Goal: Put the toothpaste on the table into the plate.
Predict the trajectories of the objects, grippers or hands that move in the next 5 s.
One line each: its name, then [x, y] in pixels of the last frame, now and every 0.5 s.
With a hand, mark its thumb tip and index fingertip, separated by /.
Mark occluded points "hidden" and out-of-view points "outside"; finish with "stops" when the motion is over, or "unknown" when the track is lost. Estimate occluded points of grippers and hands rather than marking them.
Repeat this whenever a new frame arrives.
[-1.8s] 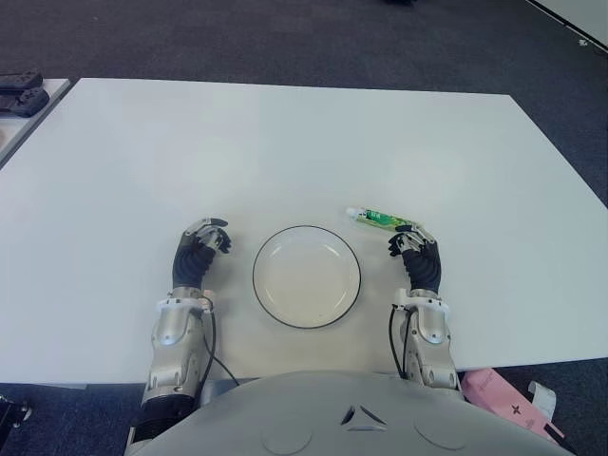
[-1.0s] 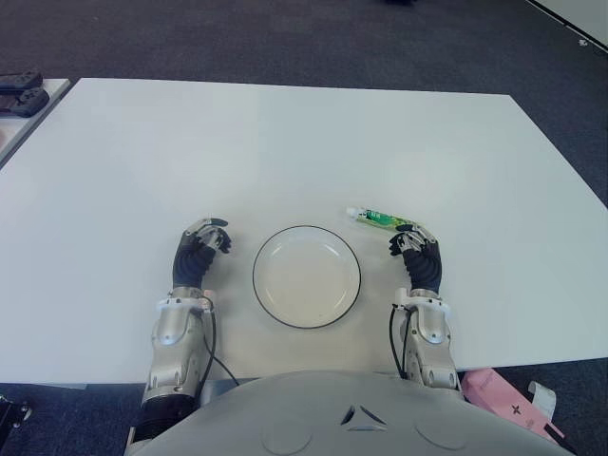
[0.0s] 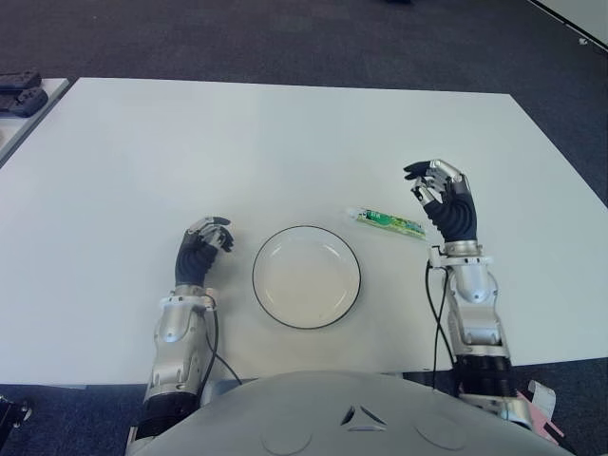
left robot hand: [221, 236]/[230, 221] [221, 236]/[230, 221] [221, 236]/[229, 221] [220, 236]/[229, 221] [219, 238]/[228, 223] [219, 238]/[228, 224] [218, 240]/[228, 226] [218, 243]/[226, 230] stops
right robot hand: [414, 189]/[404, 170] [407, 195]/[397, 176] [400, 200]/[390, 181] [392, 206]/[383, 187] [392, 227]/[379, 207] [391, 236]/[377, 215] [388, 236]/[376, 214] [381, 236]/[372, 211] [378, 232]/[374, 206] [381, 228]/[378, 202] [384, 226]/[381, 200]

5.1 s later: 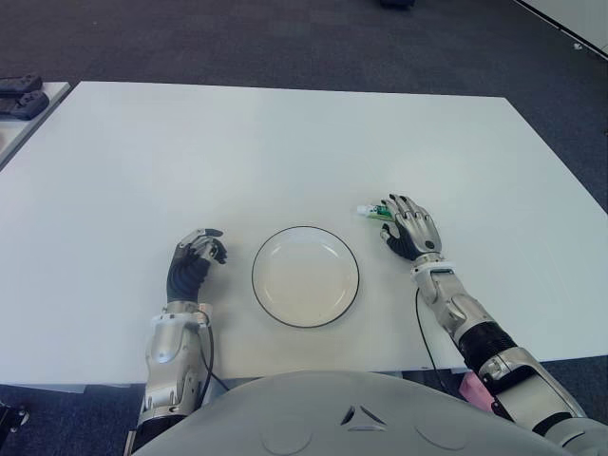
green toothpaste tube: [396, 215] [399, 223] [400, 225] [399, 225] [399, 225] [402, 226] stops
right robot hand: [385, 226]/[382, 200] [391, 228]/[379, 214] [390, 228]/[377, 220] [389, 228]/[375, 221] [390, 227]/[376, 221] [397, 219]/[385, 213] [411, 207]/[399, 186] [406, 209]/[393, 185] [407, 216]/[393, 190] [415, 228]/[394, 202] [417, 238]/[397, 215]

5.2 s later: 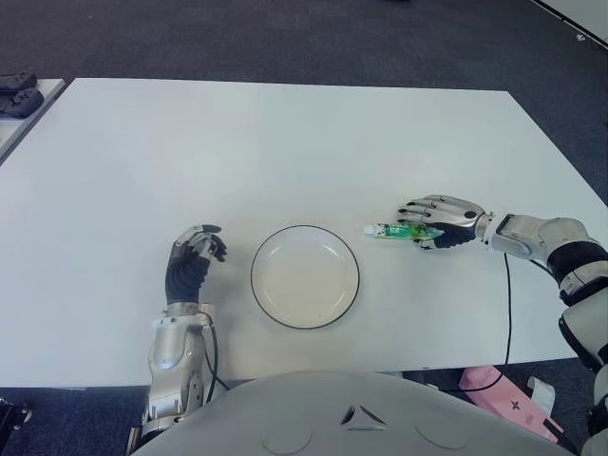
green toothpaste tube: [405, 231] [403, 233] [400, 231] [401, 228] [402, 223] [407, 219] [408, 219] [407, 220] [399, 224] [398, 228] [398, 230]
right robot hand: [416, 242]/[398, 220] [413, 243]/[395, 219] [407, 242]/[392, 216] [404, 237]/[393, 215] [404, 232]/[396, 216] [409, 228]/[397, 214] [412, 225]/[399, 213] [413, 222]/[400, 212] [412, 204]/[396, 200] [409, 192]/[393, 187] [394, 185]/[380, 177]

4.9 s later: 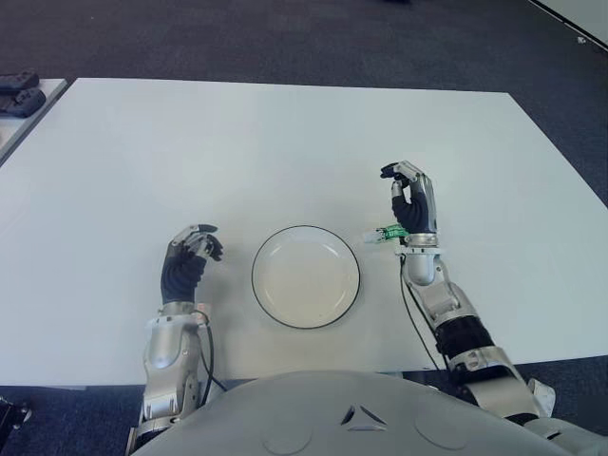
green toothpaste tube: [398, 230] [398, 230] [398, 230] [398, 230] [398, 230] [399, 231] [400, 232] [400, 232] [396, 231] [389, 226] [386, 221]
right robot hand: [395, 182]/[381, 176] [390, 198]/[378, 184] [385, 213]/[375, 192] [387, 222]/[377, 198] [393, 233]/[381, 208] [394, 242]/[381, 219] [395, 245]/[382, 224] [393, 246]/[381, 226] [382, 240]/[375, 221] [373, 233]/[371, 212] [370, 226]/[362, 202]

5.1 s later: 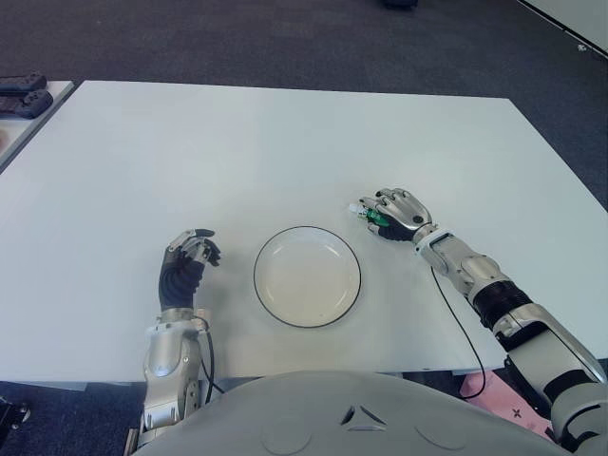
green toothpaste tube: [386, 219] [394, 217] [400, 217] [399, 217] [399, 219] [399, 219] [399, 219] [402, 221] [405, 223] [404, 222] [403, 219]
right robot hand: [370, 224]/[360, 200] [376, 220]/[369, 207] [386, 215]/[373, 212] [387, 216]/[373, 215] [388, 215]/[374, 213] [388, 209]/[374, 204] [389, 219]/[379, 207] [390, 230]/[377, 215] [390, 241]/[375, 222] [390, 237]/[374, 218] [389, 231]/[371, 211]

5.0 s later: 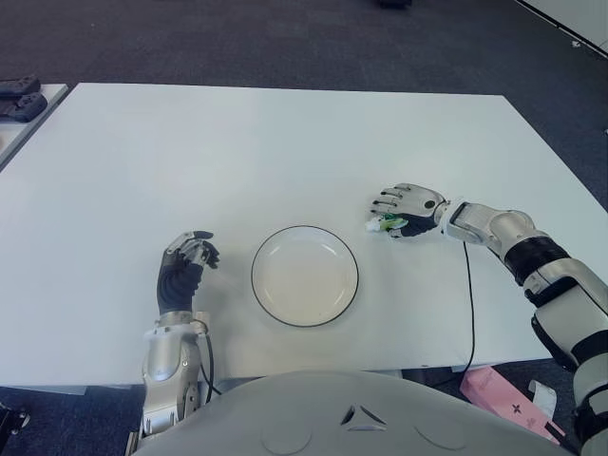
green toothpaste tube: [403, 219] [403, 216] [404, 213] [404, 212] [407, 208] [413, 207] [414, 208] [416, 209] [412, 206] [404, 193] [395, 180]
right robot hand: [389, 231]/[371, 211] [389, 226]/[372, 205] [389, 221]/[374, 199] [388, 220]/[375, 199] [390, 219]/[379, 202] [396, 214]/[384, 199] [397, 213]/[384, 200] [397, 213]/[384, 201] [393, 211]/[379, 200] [383, 200]/[367, 187] [374, 190]/[356, 175]

